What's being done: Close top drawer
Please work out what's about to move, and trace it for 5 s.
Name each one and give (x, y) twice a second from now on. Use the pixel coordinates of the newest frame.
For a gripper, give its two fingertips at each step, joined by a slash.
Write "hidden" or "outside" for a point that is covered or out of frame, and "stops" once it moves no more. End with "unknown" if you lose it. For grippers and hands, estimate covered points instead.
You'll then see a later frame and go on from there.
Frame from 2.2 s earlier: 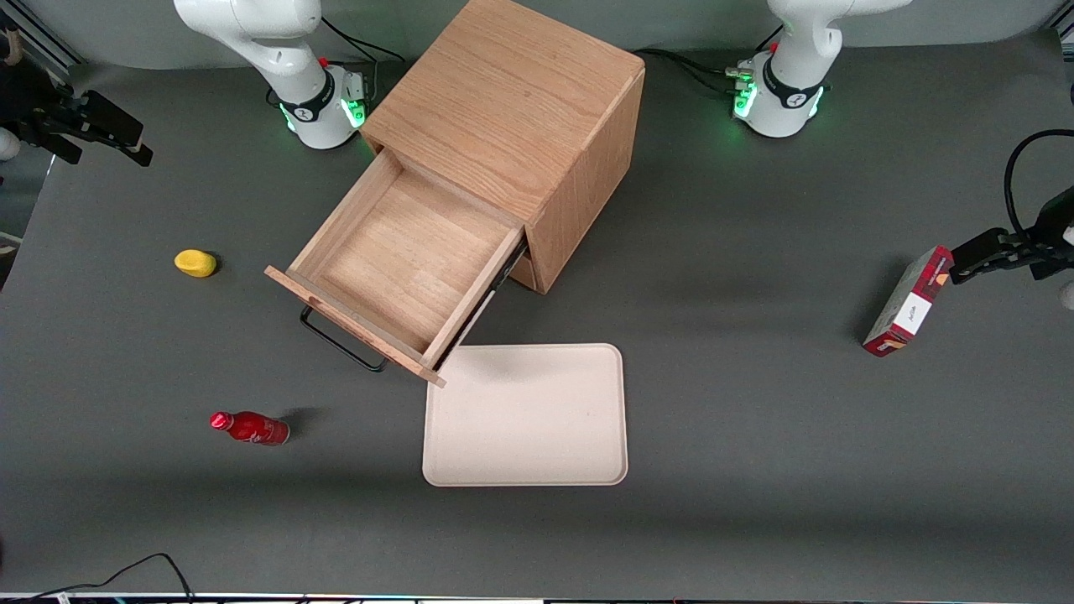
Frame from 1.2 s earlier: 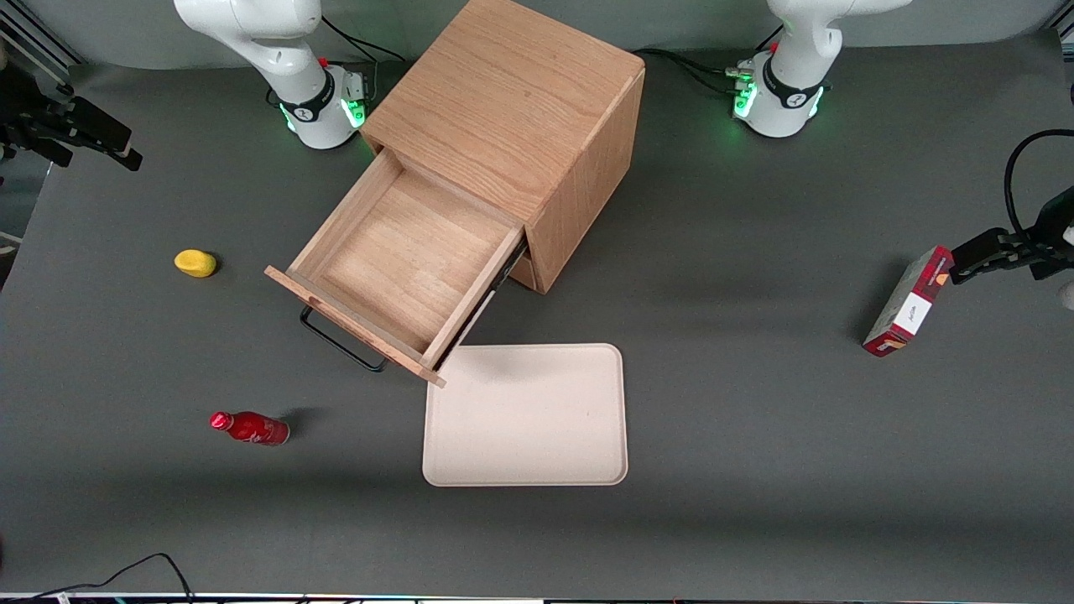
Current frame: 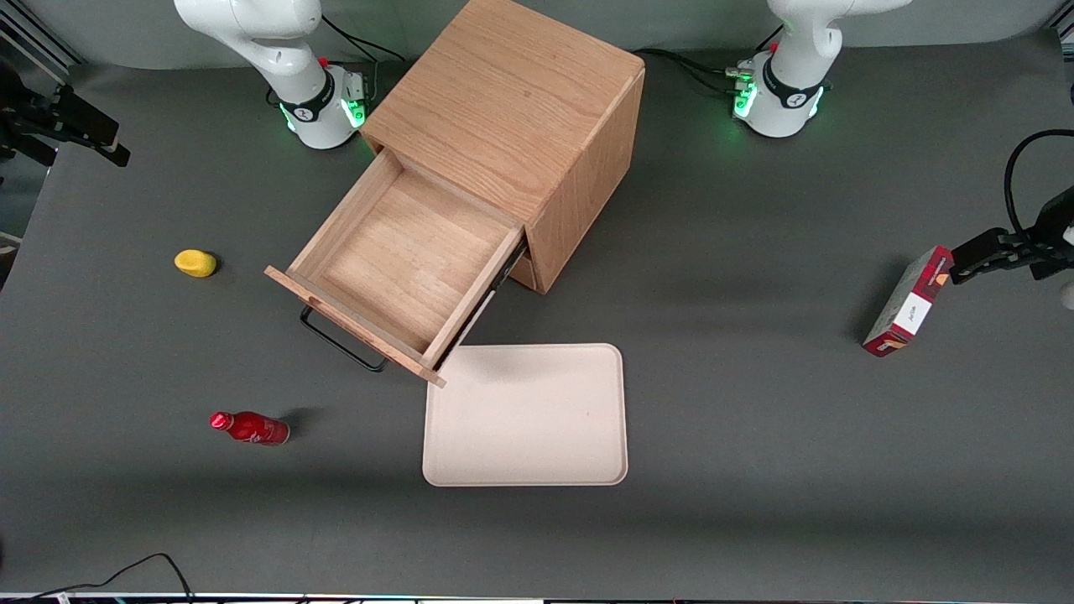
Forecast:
gripper: (58, 161)/(126, 161) (77, 224)/(151, 213) (130, 266)/(204, 248) (129, 269)/(198, 232) (156, 297)/(205, 235) (168, 313)/(214, 252) (249, 356)/(283, 303) (284, 365)/(312, 318) (299, 375)/(326, 331) (308, 375)/(335, 333) (317, 375)/(345, 336)

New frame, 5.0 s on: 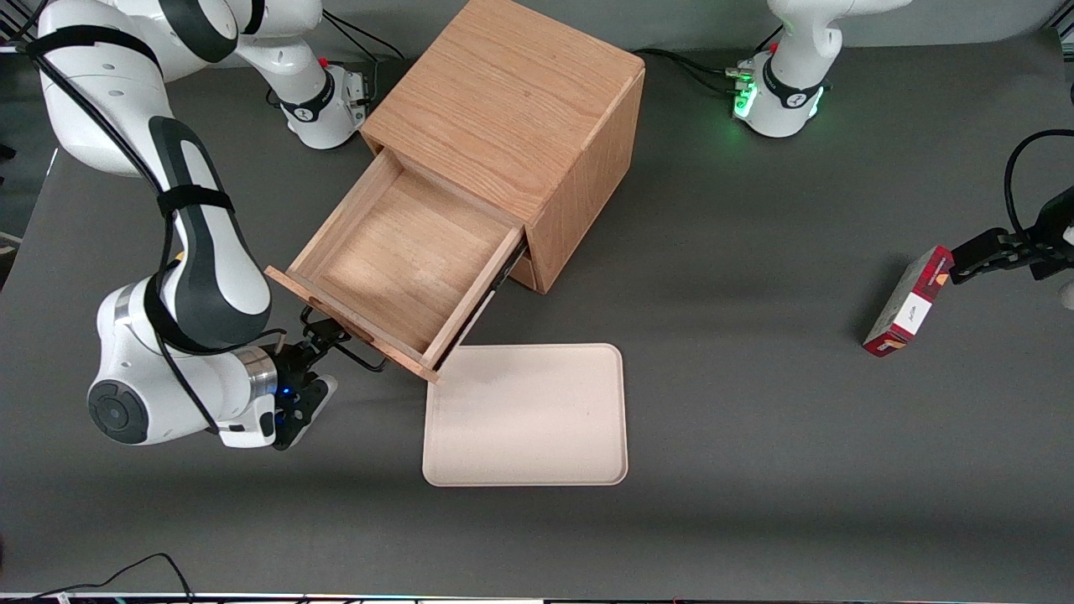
wooden top drawer: (404, 262) (415, 248) (426, 234) (437, 219) (455, 196) (471, 174) (483, 157) (489, 149) stops
gripper: (318, 376)/(346, 336) (321, 368)/(350, 331) (332, 342)/(361, 305) (348, 319)/(378, 285) (366, 290)/(398, 255) (387, 266)/(420, 233) (394, 243)/(429, 210) (403, 229)/(438, 198) (402, 228)/(437, 197) (391, 232)/(428, 195) (271, 180)/(332, 147)

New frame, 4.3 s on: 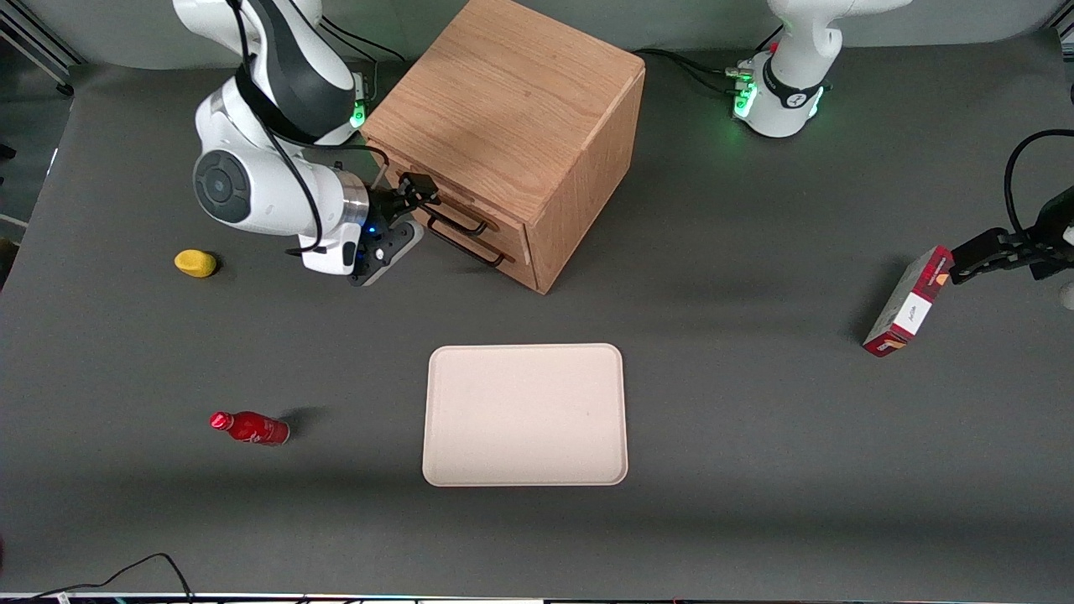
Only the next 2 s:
gripper: (400, 234)/(437, 200) (323, 210)/(372, 171) (152, 125)/(226, 111) (70, 160)/(139, 161) (95, 183)/(159, 187)

